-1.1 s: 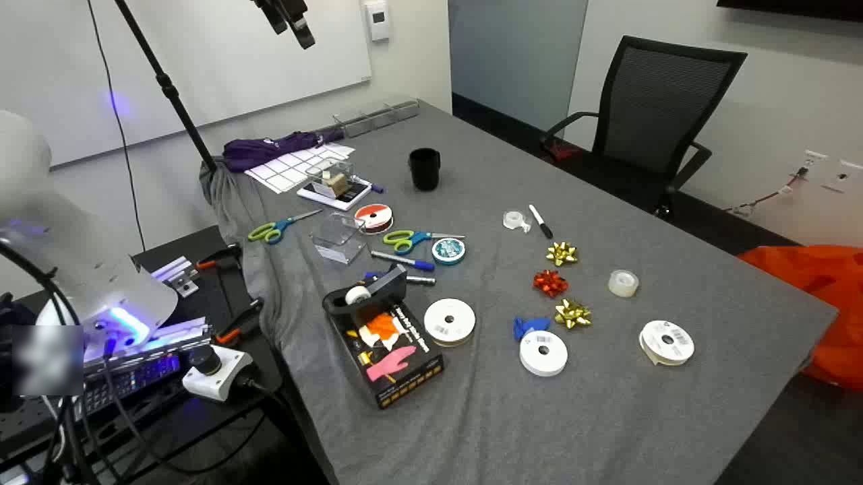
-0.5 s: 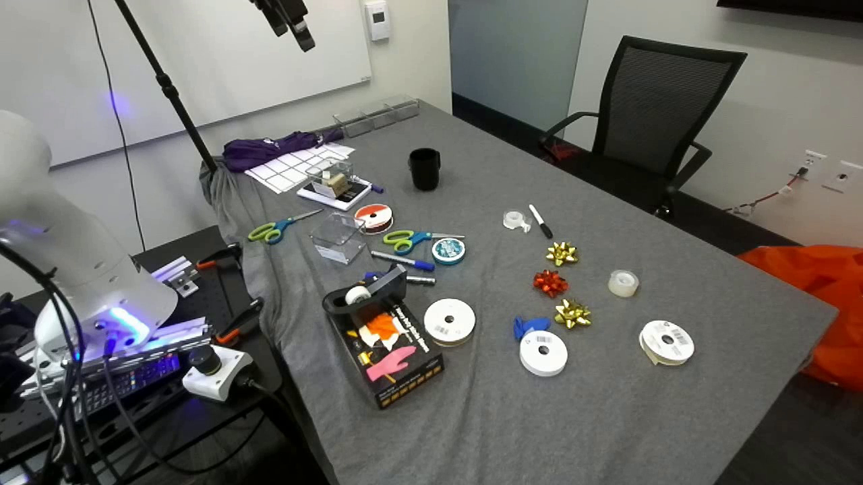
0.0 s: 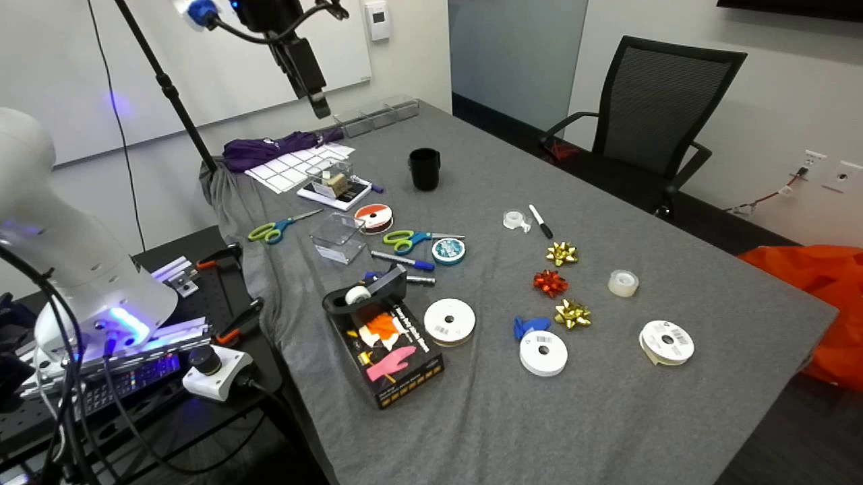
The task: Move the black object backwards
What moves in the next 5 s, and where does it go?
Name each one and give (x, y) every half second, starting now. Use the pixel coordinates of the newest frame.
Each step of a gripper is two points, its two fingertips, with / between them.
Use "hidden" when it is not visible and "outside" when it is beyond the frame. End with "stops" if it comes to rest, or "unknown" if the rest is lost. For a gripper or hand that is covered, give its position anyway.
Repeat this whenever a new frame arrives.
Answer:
black tape dispenser: (365, 298) (365, 298) (365, 298) (365, 298) (365, 298) (365, 298) (365, 298) (365, 298) (370, 291) (376, 282) (387, 269)
gripper: (325, 112)/(305, 96) (347, 186)/(328, 163) (355, 208)/(335, 184) (354, 227)/(333, 203) (351, 266)/(328, 239) (362, 299)/(336, 275) (368, 312)/(342, 286) (367, 315)/(343, 288) (367, 318)/(350, 300) (368, 316)/(352, 298) (383, 285)/(371, 266)

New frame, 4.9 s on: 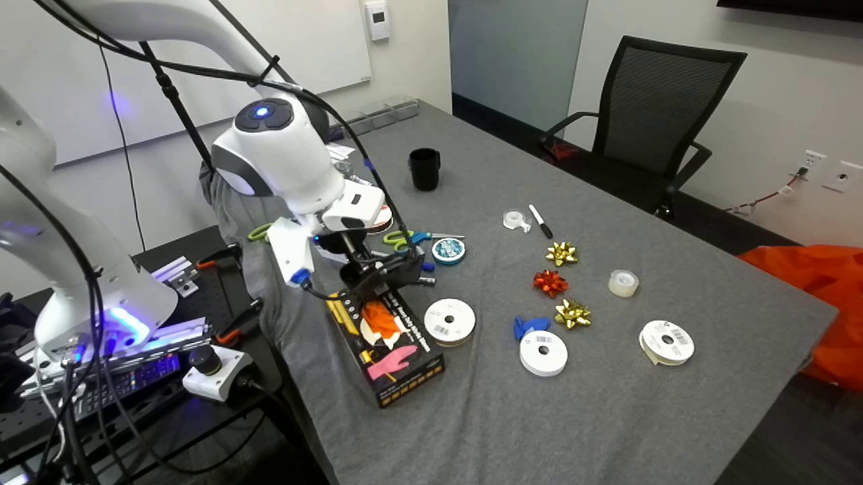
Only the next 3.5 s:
black tape dispenser: (382, 275) (421, 234) (455, 204) (479, 211) (498, 232) (507, 252) (508, 258) (508, 259)
gripper: (380, 291)/(367, 272) (413, 248)/(405, 228) (447, 212)/(444, 193) (469, 220)/(470, 202) (487, 237)/(490, 220) (495, 258)/(499, 243) (501, 259)/(505, 242) (509, 246)/(511, 224)

